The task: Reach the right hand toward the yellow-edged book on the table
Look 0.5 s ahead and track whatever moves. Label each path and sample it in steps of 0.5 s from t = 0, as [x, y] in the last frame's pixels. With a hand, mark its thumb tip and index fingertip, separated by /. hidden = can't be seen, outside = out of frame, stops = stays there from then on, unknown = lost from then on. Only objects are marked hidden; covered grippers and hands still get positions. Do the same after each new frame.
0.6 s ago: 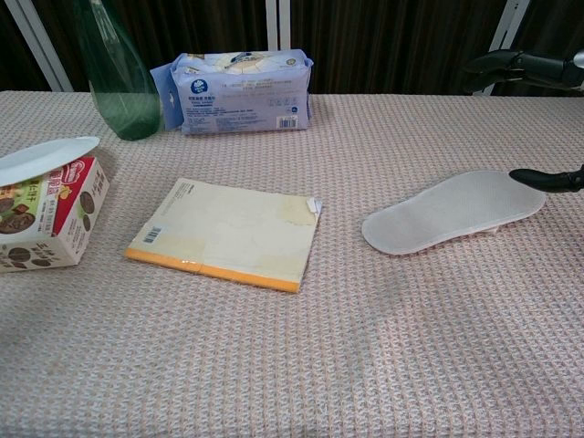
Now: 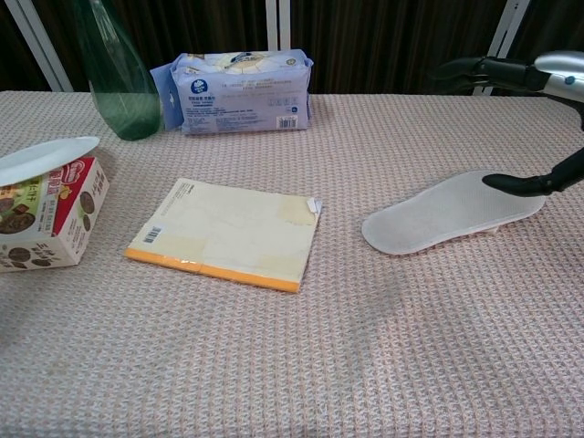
robot hand: [484, 180]/[432, 76] [330, 192]/[216, 76]

